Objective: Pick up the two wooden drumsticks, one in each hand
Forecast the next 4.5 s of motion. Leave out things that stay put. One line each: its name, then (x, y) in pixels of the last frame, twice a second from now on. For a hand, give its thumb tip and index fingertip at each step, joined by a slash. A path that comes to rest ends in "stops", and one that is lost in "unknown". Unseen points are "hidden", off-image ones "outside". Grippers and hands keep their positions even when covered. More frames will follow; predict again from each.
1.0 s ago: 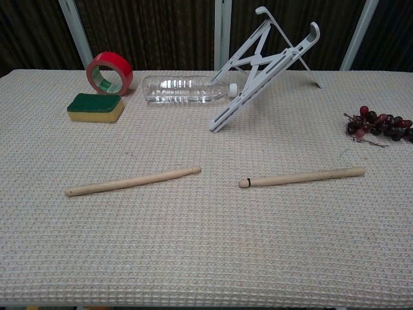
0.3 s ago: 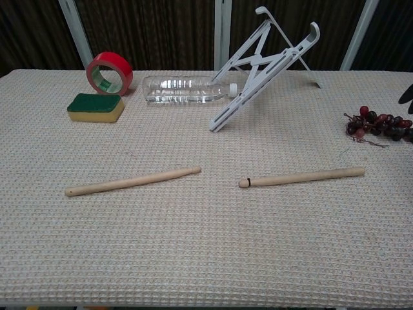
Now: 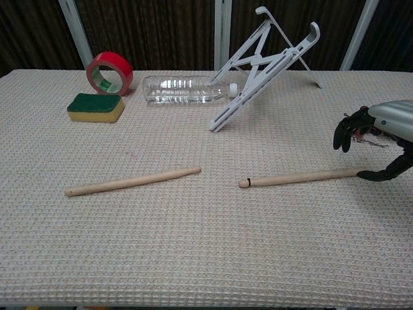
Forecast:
wooden drumstick with black ring: (302, 177) (302, 177) (302, 177) (301, 172) (336, 82) (363, 63) (361, 73) (360, 79) (360, 83) (361, 86)
left robot hand: outside outside outside outside (0, 132)/(3, 98) (70, 192)/(84, 158) (88, 196)/(97, 173) (93, 197)/(100, 178) (95, 195)/(99, 180) (99, 191)/(100, 178)
right robot hand: (357, 174)/(336, 148) (335, 180)/(325, 165) (331, 180)/(322, 169) (330, 174)/(323, 164) (367, 94)/(362, 80) (394, 76)/(391, 63) (392, 87)/(387, 74) (390, 92)/(385, 80) (390, 96)/(385, 84) (393, 101)/(388, 89)

